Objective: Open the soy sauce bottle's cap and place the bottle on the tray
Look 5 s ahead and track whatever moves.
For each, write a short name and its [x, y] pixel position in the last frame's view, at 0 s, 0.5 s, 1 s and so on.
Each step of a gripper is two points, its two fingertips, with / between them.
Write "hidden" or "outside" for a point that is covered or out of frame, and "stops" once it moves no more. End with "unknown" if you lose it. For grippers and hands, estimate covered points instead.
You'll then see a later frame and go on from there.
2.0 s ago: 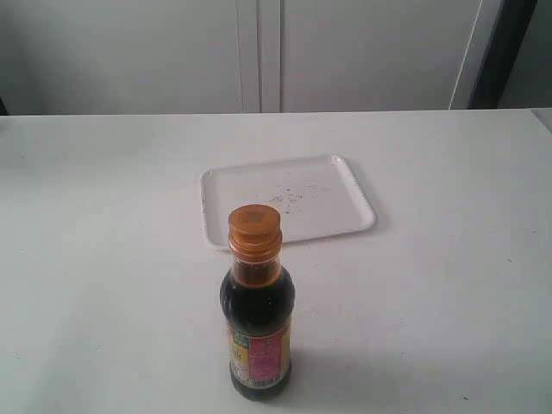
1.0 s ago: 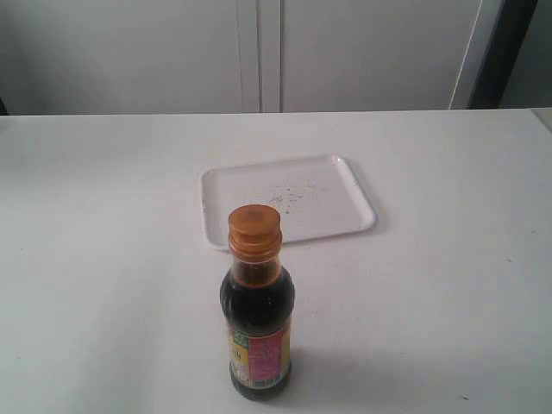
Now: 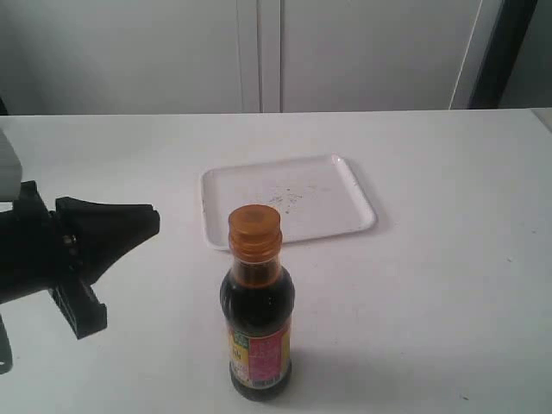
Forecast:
robot's left gripper: [156, 211]/[165, 221] [174, 206]/[206, 286] [177, 215]/[207, 289] [219, 239]/[246, 329] [245, 241]/[278, 325] [255, 263]/[289, 339] [258, 287]/[292, 365] [273, 299]/[295, 354] [275, 302]/[294, 363] stops

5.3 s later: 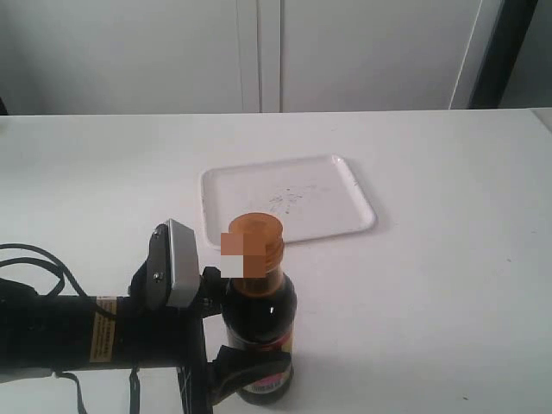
soy sauce bottle with orange flip cap: [260, 313] [260, 313] [260, 313] [260, 313] [260, 313] [260, 313] [259, 311] [258, 310] [257, 307] [265, 302] [267, 301]
robot's right gripper: outside outside [458, 86]/[458, 86] [349, 181]/[349, 181] [282, 233]/[282, 233] [206, 314]/[206, 314] [209, 314]/[209, 314] [204, 305]/[205, 305] [216, 271]/[216, 271] [249, 132]/[249, 132] [283, 95]/[283, 95]

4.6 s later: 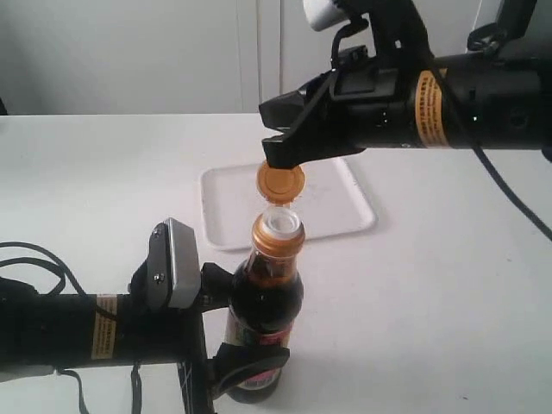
soy sauce bottle with orange flip cap: [267, 301] [267, 301] [267, 301] [265, 300] [262, 297] [259, 294] [235, 227] [249, 129] [276, 111] [268, 100] [272, 122]
robot's left gripper: [273, 296]/[293, 357] [274, 296]/[293, 358] [274, 296]/[293, 358] [274, 296]/[293, 358] [274, 296]/[293, 358] [269, 292]/[290, 353] [243, 226]/[277, 266] [257, 132]/[298, 159] [277, 108]/[319, 131] [265, 108]/[304, 124] [269, 131]/[306, 143]
robot's right gripper: [256, 117]/[256, 117] [294, 88]/[295, 88] [366, 53]/[366, 53] [542, 66]/[542, 66] [523, 202]/[523, 202] [498, 199]/[498, 199] [490, 183]/[490, 183] [475, 178]/[475, 178] stops

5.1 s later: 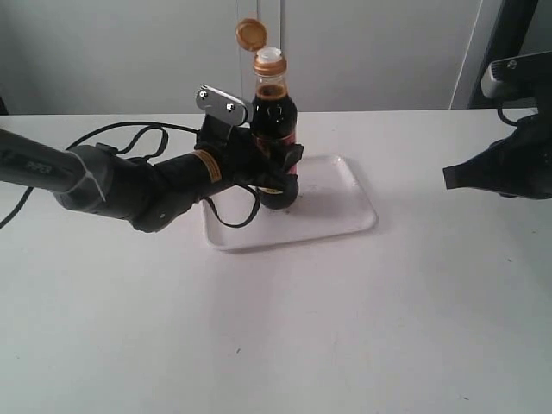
robot's left gripper: [269, 132]/[306, 145] [270, 138]/[306, 150] [271, 140]/[307, 153] [269, 130]/[317, 148] [263, 107]/[316, 126] [259, 62]/[317, 84] [249, 31]/[310, 60] [232, 24]/[281, 48] [183, 77]/[186, 78] [41, 131]/[44, 133] outside
robot's right gripper: [474, 176]/[474, 176] [474, 176]/[474, 176] [474, 175]/[474, 175] [474, 173]/[475, 173] [474, 173]/[474, 173] [473, 173]/[473, 173] [473, 172]/[473, 172] [473, 172]/[473, 172] [466, 166]/[466, 166] [507, 192]/[507, 192] [532, 213]/[532, 213]

